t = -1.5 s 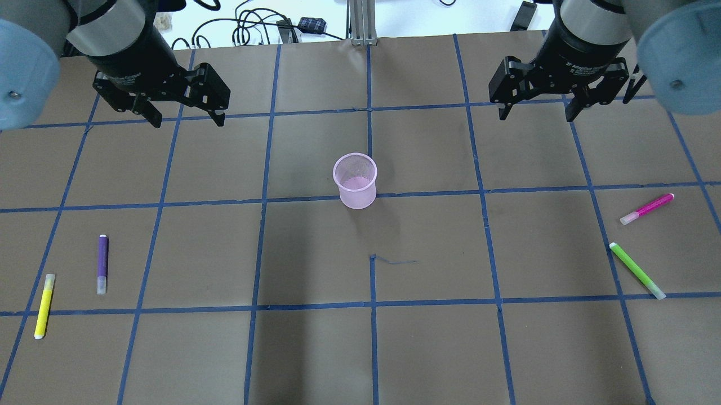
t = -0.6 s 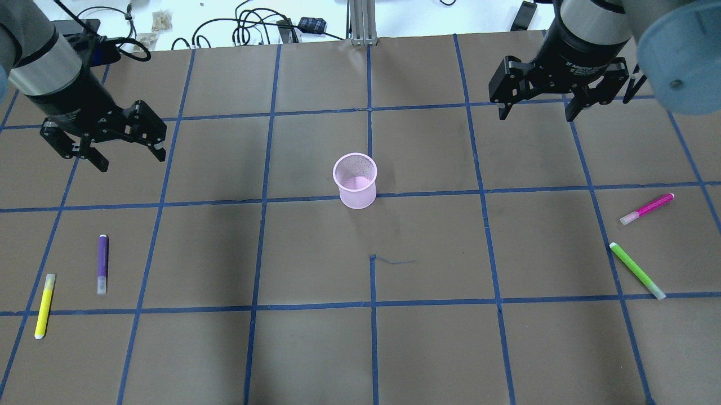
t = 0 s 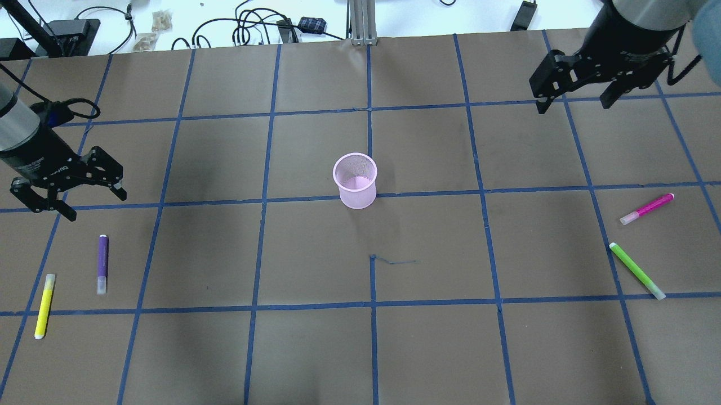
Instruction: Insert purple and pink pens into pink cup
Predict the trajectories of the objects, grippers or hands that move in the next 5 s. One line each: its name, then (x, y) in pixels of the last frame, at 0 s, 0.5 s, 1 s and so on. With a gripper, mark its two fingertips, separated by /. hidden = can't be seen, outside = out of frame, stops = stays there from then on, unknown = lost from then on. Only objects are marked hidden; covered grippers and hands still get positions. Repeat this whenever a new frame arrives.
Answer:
purple pen: (103, 264) (103, 264) (103, 264) (103, 264) (103, 264) (104, 264) (107, 260) (100, 235) (102, 223) (107, 215) (112, 209)
pink pen: (648, 208) (648, 208) (648, 208) (648, 208) (648, 208) (648, 208) (648, 208) (653, 209) (676, 179) (605, 147) (476, 151)
robot's left gripper: (77, 217)/(124, 198) (75, 248)/(116, 225) (72, 248)/(111, 226) (73, 252)/(112, 235) (82, 254)/(117, 238) (98, 254)/(113, 248) (102, 249)/(110, 246) (96, 219)/(103, 217) (95, 207)/(104, 204) (103, 198)/(111, 195) (106, 190)/(114, 187)
robot's right gripper: (542, 108)/(602, 103) (644, 122)/(693, 100) outside (705, 181)/(690, 141) (684, 209)/(658, 173) (684, 218)/(656, 185) (679, 219)/(655, 189) (667, 209)/(660, 201) (705, 179)/(700, 171) (638, 133)/(633, 125) (484, 154)/(484, 146)

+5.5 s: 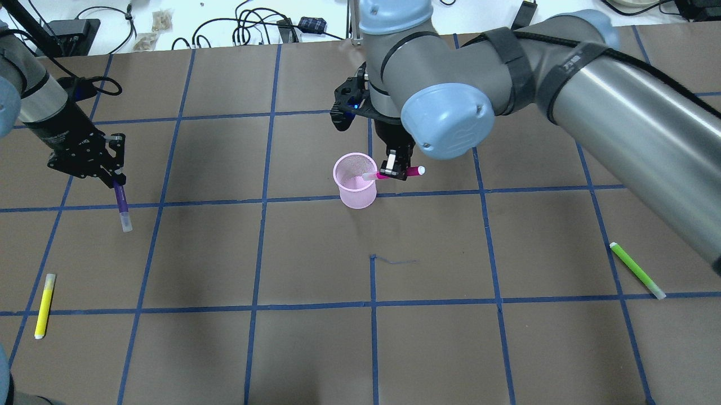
purple pen: (122, 205) (125, 203) (129, 200) (134, 195) (147, 187) (192, 168) (270, 142) (329, 149) (344, 166) (350, 174) (353, 175)
pink pen: (392, 174) (381, 175) (377, 174) (362, 180) stops
robot's left gripper: (115, 185)/(124, 183) (118, 185)/(127, 182) (123, 181)/(131, 178) (126, 176)/(135, 174) (137, 170)/(146, 167) (211, 135)/(220, 131) (276, 116)/(285, 111) (315, 130)/(323, 126) (329, 144)/(337, 140) (333, 150)/(340, 147) (326, 154)/(351, 143)
robot's right gripper: (403, 178)/(406, 170) (391, 176)/(395, 168) (391, 174)/(395, 167) (380, 174)/(393, 146) (402, 137)/(426, 98) (492, 98)/(532, 63) (508, 116)/(562, 97) (506, 107)/(563, 93) (505, 110)/(562, 97) stops

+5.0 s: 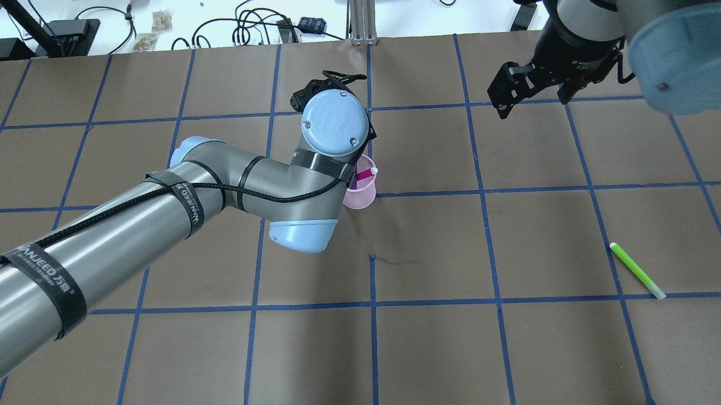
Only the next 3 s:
robot's left gripper: (327, 154)/(350, 145) (290, 138)/(334, 125) (215, 141)/(265, 137) (156, 156)/(209, 156) (158, 148)/(211, 149) (166, 140)/(219, 142) (163, 137)/(217, 140)

